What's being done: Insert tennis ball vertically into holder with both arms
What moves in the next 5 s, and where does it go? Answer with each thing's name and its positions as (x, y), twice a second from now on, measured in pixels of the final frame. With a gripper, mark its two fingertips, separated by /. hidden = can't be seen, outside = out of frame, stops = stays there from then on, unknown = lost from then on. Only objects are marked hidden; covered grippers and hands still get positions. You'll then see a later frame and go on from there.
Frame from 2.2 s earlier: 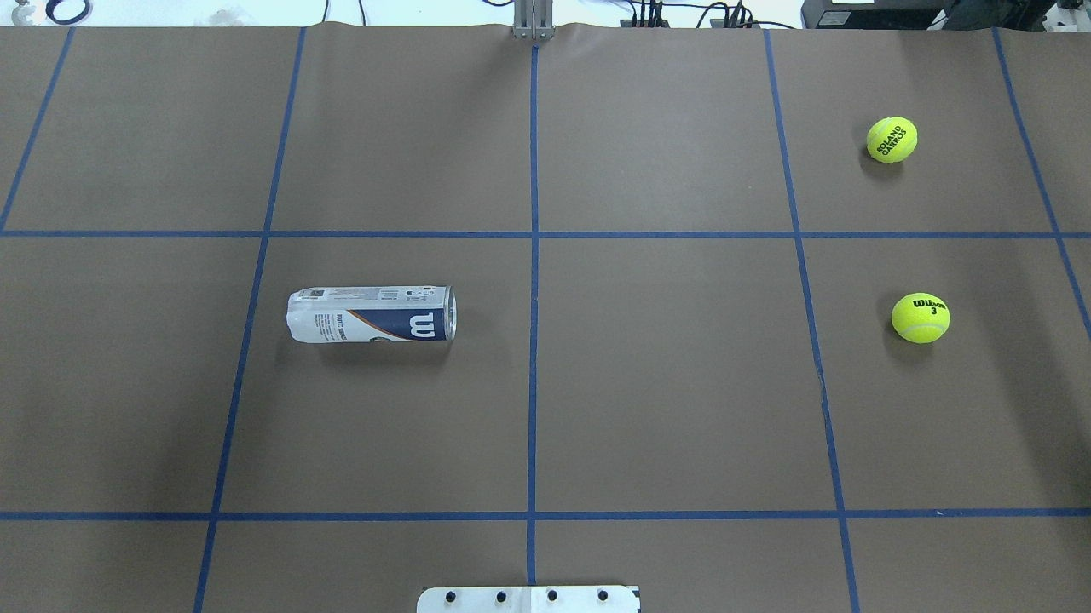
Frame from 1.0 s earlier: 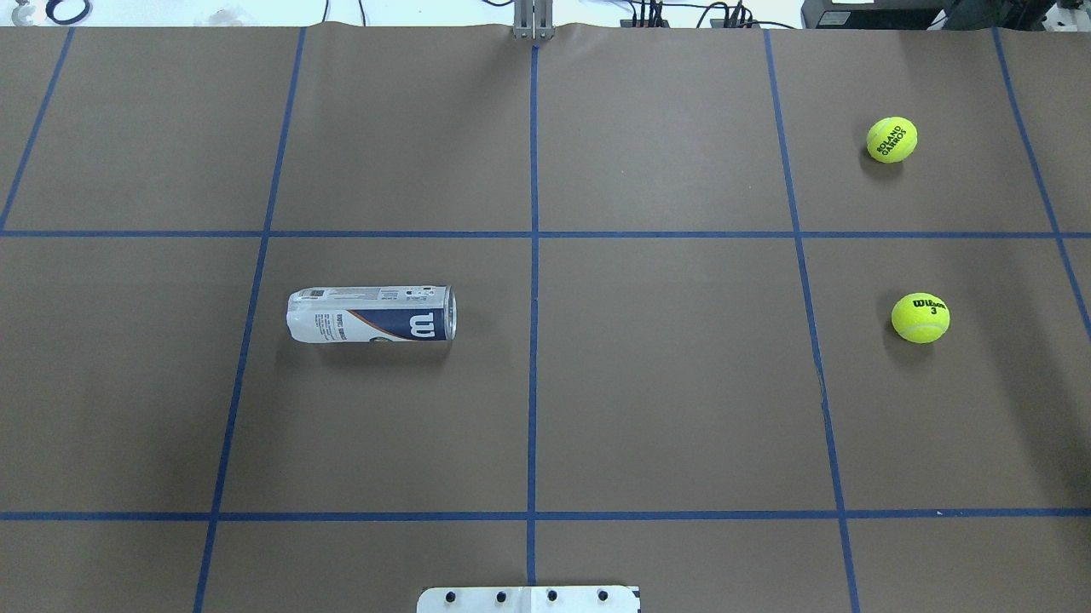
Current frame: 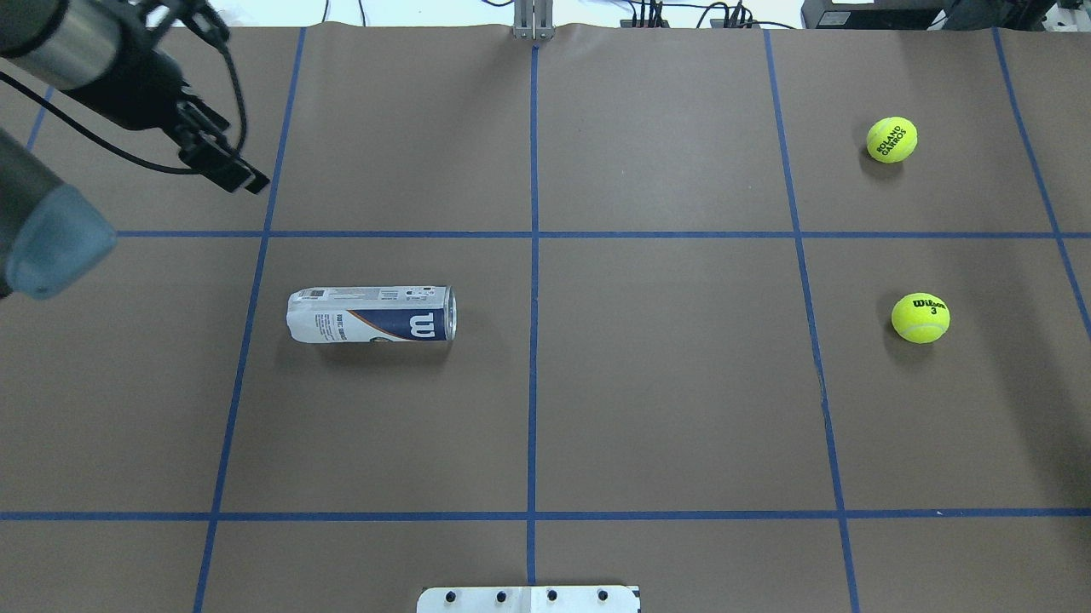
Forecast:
Wilson tennis ball can: (372, 315) (372, 315) (372, 315) (372, 315) (372, 315) (372, 315) (372, 315) (374, 313) (385, 304) (429, 267) (519, 211)
robot's left gripper: (218, 132)/(254, 184) (347, 180)/(362, 244) (420, 227)/(425, 294) (439, 253)/(443, 318) (448, 267)/(450, 330) (447, 274)/(448, 337) (446, 281)/(447, 343) (446, 284)/(446, 344) (458, 281)/(459, 331) (489, 211)/(503, 266) (551, 131)/(588, 182)

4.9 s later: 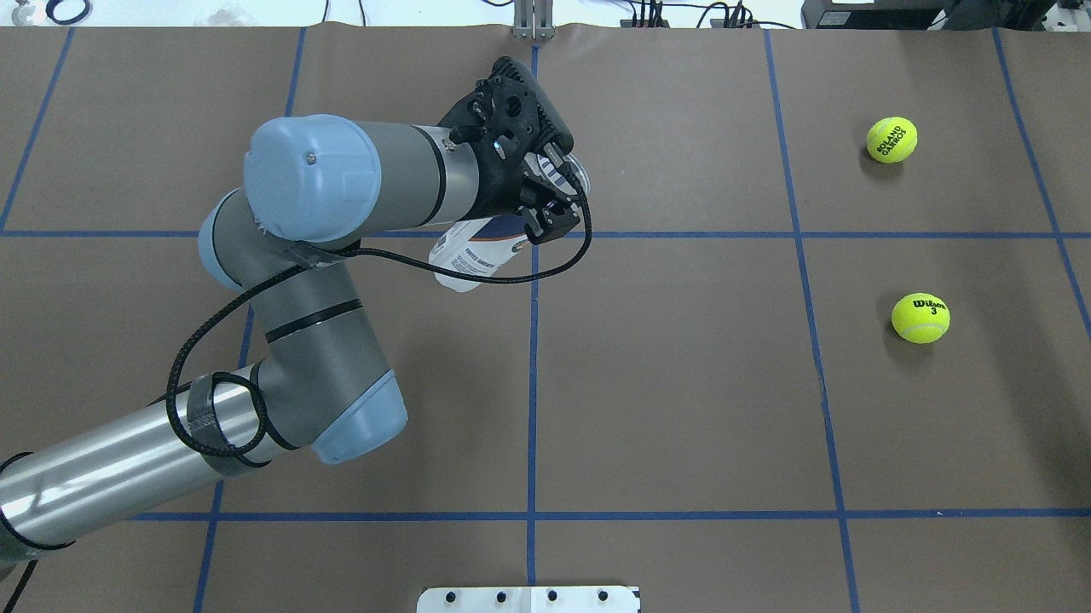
Wilson tennis ball can: (508, 223) (548, 172) (519, 172) (501, 201) (501, 215) (502, 222) (503, 230) stops
robot's left gripper: (541, 145)/(574, 197) (550, 93)/(593, 141) (497, 107)/(541, 147) (471, 149)/(512, 185) (477, 163)/(517, 200) (480, 170)/(519, 208) (479, 176)/(521, 217) (476, 173)/(524, 220) (474, 136)/(527, 186) (364, 157)/(422, 204) (327, 242)/(383, 271)

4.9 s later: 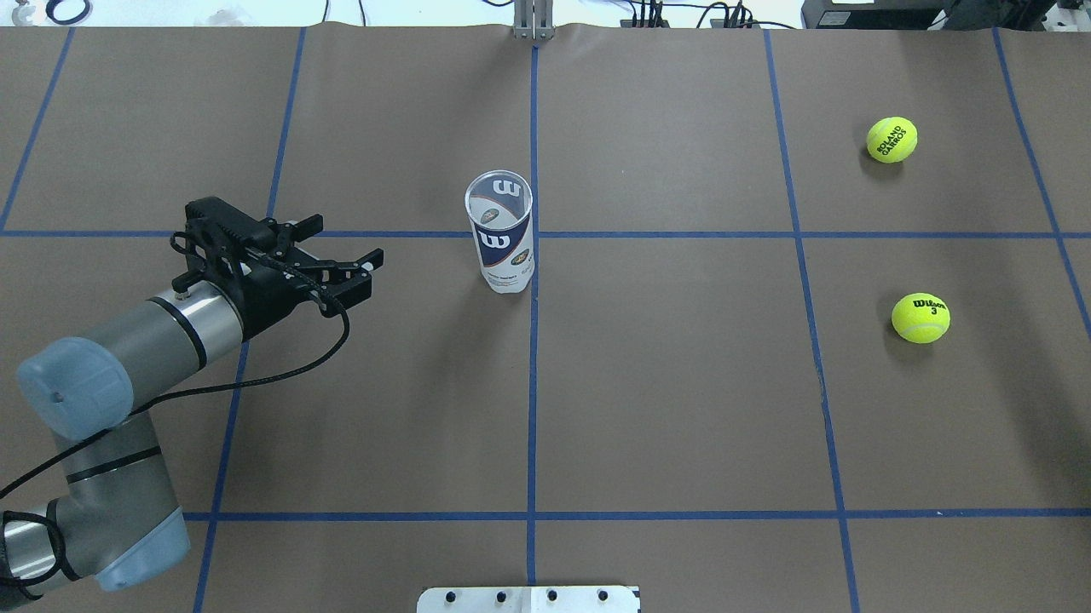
yellow Wilson tennis ball: (921, 317) (921, 317) (921, 317) (921, 317) (921, 317) (921, 317) (922, 318) (921, 318) (905, 295) (878, 250) (852, 205)
robot's left gripper: (325, 223)/(381, 255) (366, 295)/(418, 324) (388, 304)/(440, 333) (404, 300)/(456, 329) (407, 300)/(460, 329) (406, 300)/(459, 329) (402, 301)/(455, 330) (401, 301)/(454, 330) (406, 301)/(459, 330) (431, 281)/(485, 311) (454, 253)/(509, 286)
robot's right gripper: outside outside (1009, 205)/(1076, 214) (898, 230)/(961, 235) (876, 259)/(938, 260) (888, 291)/(949, 289) (885, 312)/(945, 309) (887, 320)/(931, 317) (885, 300)/(927, 299) (859, 240)/(899, 243) (815, 194)/(858, 201)

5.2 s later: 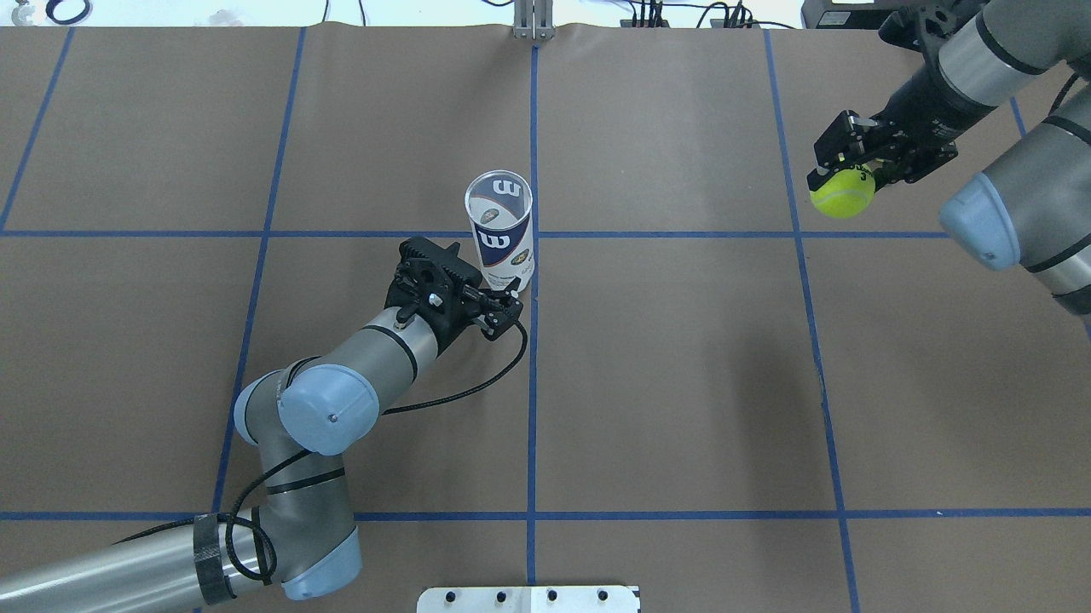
yellow Wilson tennis ball: (842, 189) (822, 180) (792, 178) (753, 176) (722, 172) (698, 170) (674, 167) (606, 144) (549, 128) (535, 135) (520, 142)
robot's left gripper: (458, 249)/(514, 281) (469, 246)/(524, 277) (475, 245)/(530, 276) (479, 241)/(534, 272) (481, 236)/(536, 266) (481, 228)/(535, 257) (481, 223)/(532, 250) (484, 222)/(533, 248) (489, 221)/(536, 246) stops
robot's right gripper: (807, 187)/(850, 195) (789, 177)/(833, 185) (761, 177)/(807, 185) (717, 174)/(765, 185) (687, 168)/(737, 182) (669, 167)/(720, 182) (637, 161)/(690, 177) (587, 137)/(642, 155) (509, 121)/(566, 138) (505, 117)/(560, 133) (485, 136)/(540, 149)

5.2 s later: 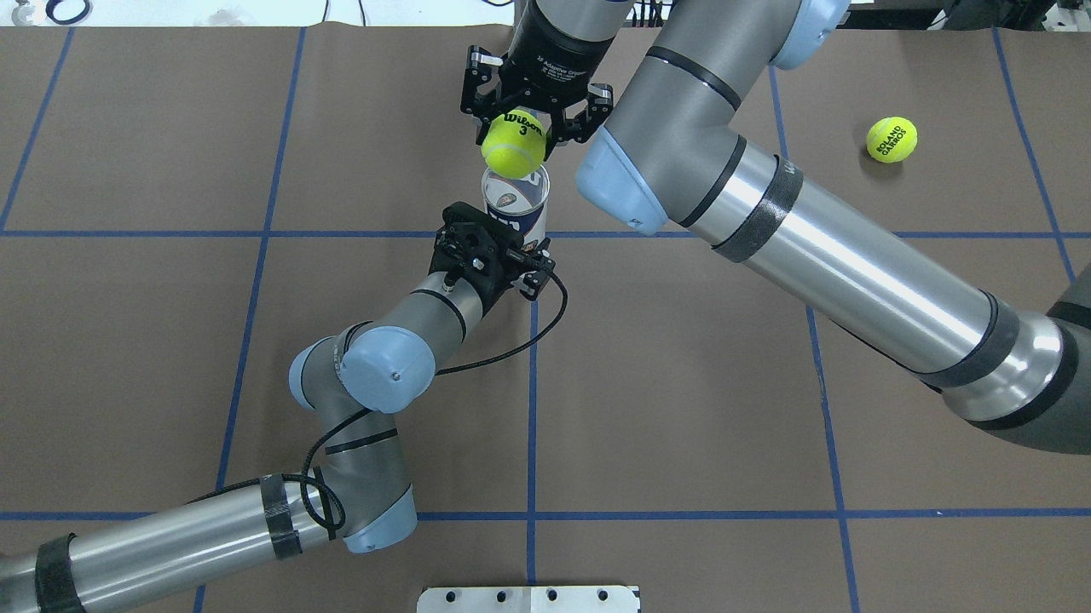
yellow Wilson tennis ball: (515, 145) (513, 161) (511, 185) (510, 225) stops
robot's left gripper: (496, 216)/(542, 241) (494, 212)/(541, 237) (493, 211)/(540, 236) (490, 206)/(537, 230) (489, 203)/(537, 228) (489, 202)/(537, 227) (488, 200)/(536, 224) (483, 198)/(538, 227) stops
robot's right gripper: (483, 142)/(538, 156) (484, 152)/(538, 164) (471, 152)/(543, 170) (476, 123)/(552, 145) (620, 50)/(691, 63) (779, 40)/(842, 27) (889, 65)/(945, 40) (893, 110)/(945, 83) (881, 144)/(930, 115) (877, 153)/(925, 125) (865, 149)/(913, 120)

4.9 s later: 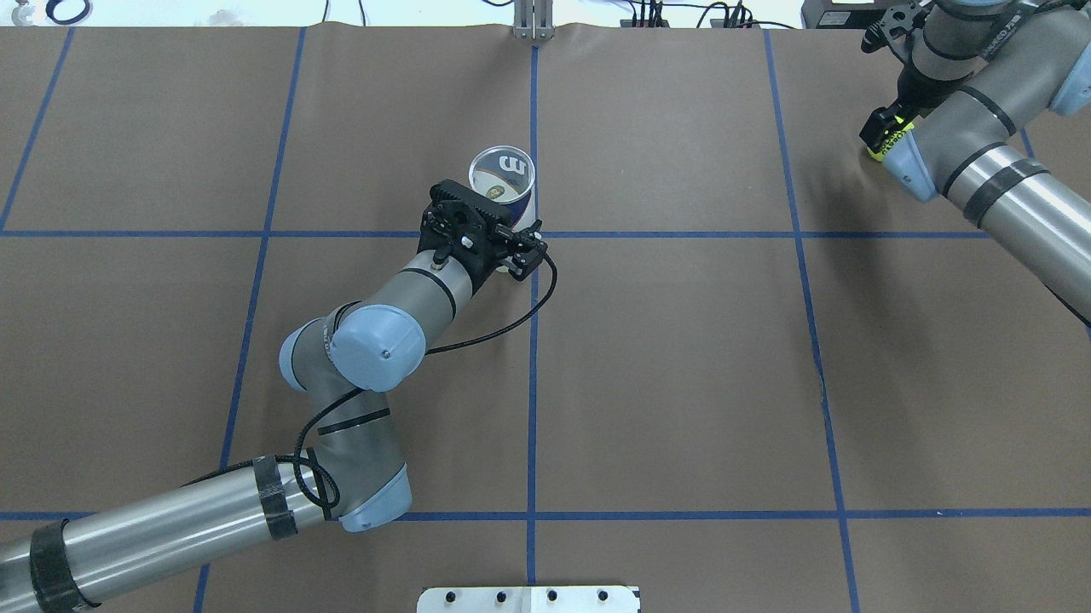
yellow Roland Garros tennis ball: (892, 140) (892, 138) (893, 130) (793, 70) (692, 10) (580, 40) (487, 90) (498, 118) (509, 162) (513, 203) (513, 208)
robot's right gripper: (869, 150)/(916, 121) (863, 150)/(909, 123) (864, 139)/(898, 119) (800, 62)/(838, 51) (663, 5)/(708, 12) (503, 15)/(558, 38) (455, 79)/(511, 98) (474, 114)/(527, 131) (479, 130)/(534, 147) (469, 139)/(543, 160) (465, 133)/(543, 155)

